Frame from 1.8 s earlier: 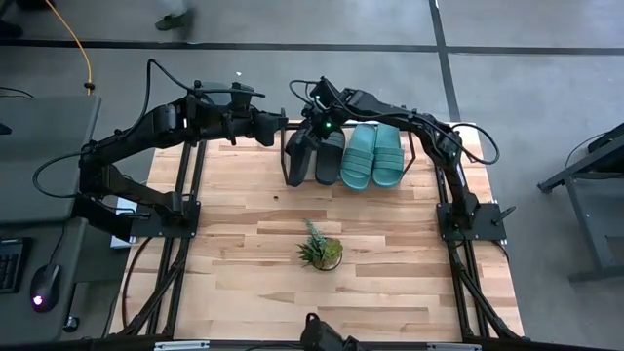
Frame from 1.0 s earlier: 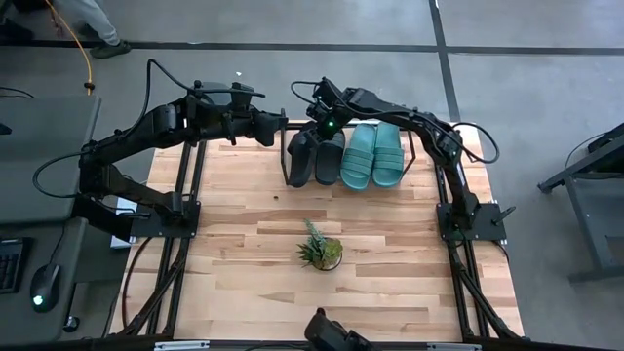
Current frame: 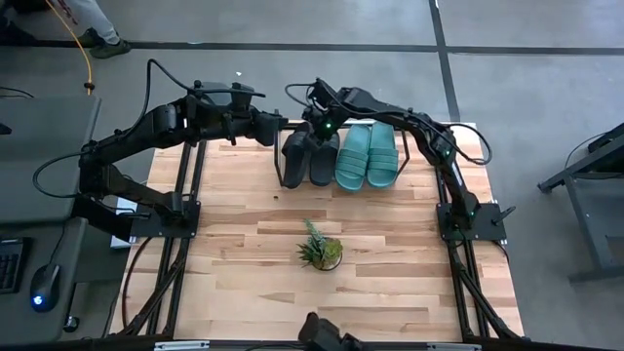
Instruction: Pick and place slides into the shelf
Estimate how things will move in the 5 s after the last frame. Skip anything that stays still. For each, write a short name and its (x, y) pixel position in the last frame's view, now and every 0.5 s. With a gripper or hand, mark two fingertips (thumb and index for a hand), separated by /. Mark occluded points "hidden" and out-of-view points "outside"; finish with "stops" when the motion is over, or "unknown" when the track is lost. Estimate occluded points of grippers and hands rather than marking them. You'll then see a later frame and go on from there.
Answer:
robot's left gripper: (282, 117)/(288, 120) (267, 112)/(273, 116) (241, 113)/(246, 118) (234, 116)/(238, 121) (233, 111)/(238, 116) (239, 116)/(244, 121) (207, 120)/(212, 126) (193, 120)/(199, 125) stops
robot's right gripper: (302, 151)/(307, 146) (299, 148)/(303, 139) (295, 146)/(300, 135) (294, 151)/(299, 140) (297, 144)/(301, 134) (292, 152)/(296, 142) (292, 152)/(296, 143) (293, 150)/(294, 148) (292, 147)/(292, 147) (290, 140)/(290, 140) (291, 152)/(292, 148)

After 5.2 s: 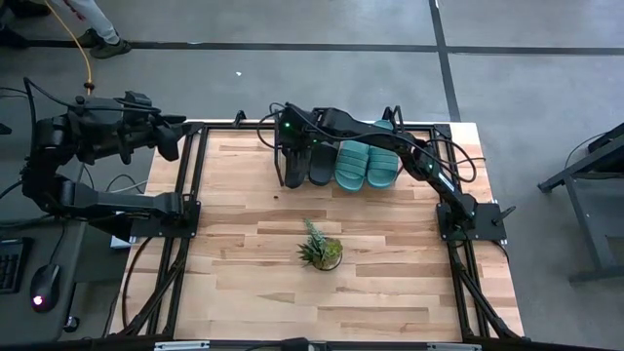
robot's left gripper: (188, 119)/(195, 124) (188, 118)/(194, 123) (188, 118)/(194, 123) (187, 117)/(194, 122) (187, 117)/(194, 122) (189, 113)/(196, 118) (204, 115)/(211, 120) (210, 114)/(216, 119) stops
robot's right gripper: (291, 153)/(292, 142) (295, 148)/(297, 132) (295, 140)/(295, 138) (292, 141)/(292, 141) (294, 149)/(296, 144) (294, 145)/(301, 131) (289, 152)/(295, 138) (292, 149)/(297, 137) (295, 145)/(295, 145) (298, 138)/(298, 138) (305, 134)/(305, 134)

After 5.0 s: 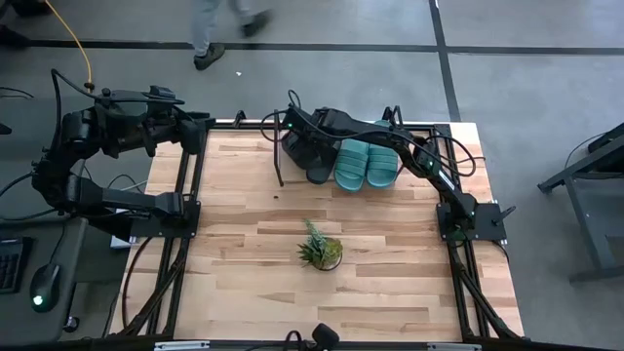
robot's left gripper: (210, 116)/(216, 120) (211, 118)/(217, 122) (212, 119)/(218, 122) (206, 125)/(212, 130) (202, 135)/(207, 140) (208, 133)/(213, 138) (211, 130)/(216, 135) stops
robot's right gripper: (305, 134)/(305, 134) (305, 134)/(305, 134) (298, 133)/(298, 133) (302, 133)/(302, 133) (307, 136)/(307, 136) (306, 133)/(306, 133) (303, 128)/(303, 128) (294, 132)/(299, 129) (293, 144)/(304, 135) (304, 144)/(315, 135) (309, 150)/(319, 139)

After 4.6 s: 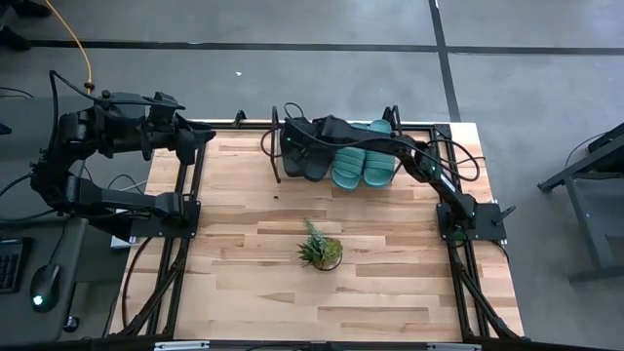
robot's left gripper: (211, 128)/(217, 133) (211, 128)/(217, 133) (211, 128)/(217, 133) (211, 128)/(216, 134) (210, 128)/(215, 135) (209, 128)/(212, 137) (205, 131)/(206, 141) (197, 133)/(194, 144) (194, 137)/(191, 150) (193, 116)/(192, 125) (198, 124)/(197, 133)
robot's right gripper: (306, 145)/(317, 135) (308, 153)/(318, 142) (297, 164)/(306, 153) (305, 165)/(315, 155) (286, 159)/(296, 149) (263, 137)/(270, 127) (253, 128)/(257, 118) (269, 128)/(267, 115) (314, 131)/(309, 113) (338, 130)/(332, 112) (333, 127)/(328, 111)

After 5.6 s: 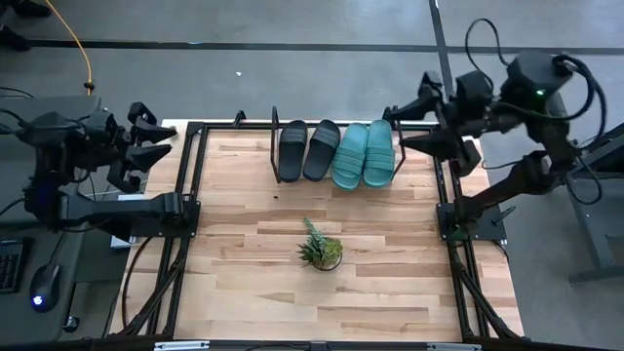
robot's left gripper: (179, 132)/(176, 144) (190, 157)/(185, 169) (205, 169)/(201, 181) (213, 176)/(209, 186) (214, 177)/(209, 188) (219, 176)/(214, 187) (234, 171)/(232, 179) (242, 175)/(241, 183) (243, 177)/(244, 186) stops
robot's right gripper: (396, 138)/(386, 116) (423, 153)/(412, 131) (440, 179)/(429, 159) (443, 195)/(434, 177) (439, 198)/(430, 180) (439, 198)/(428, 181) (434, 199)/(424, 182) (400, 204)/(395, 188) (384, 219)/(381, 207) stops

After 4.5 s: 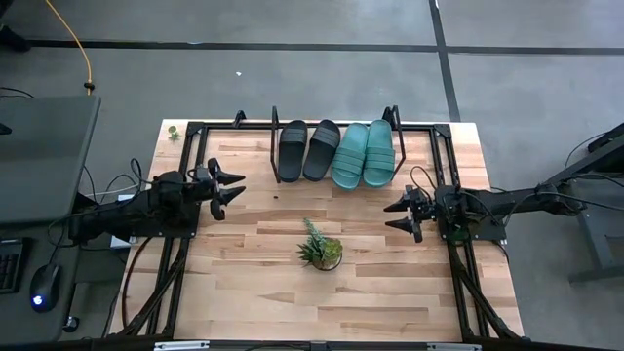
human hand: outside outside outside outside outside outside outside outside (9, 308)/(29, 286) (20, 295)/(38, 273) (20, 293)/(37, 272)

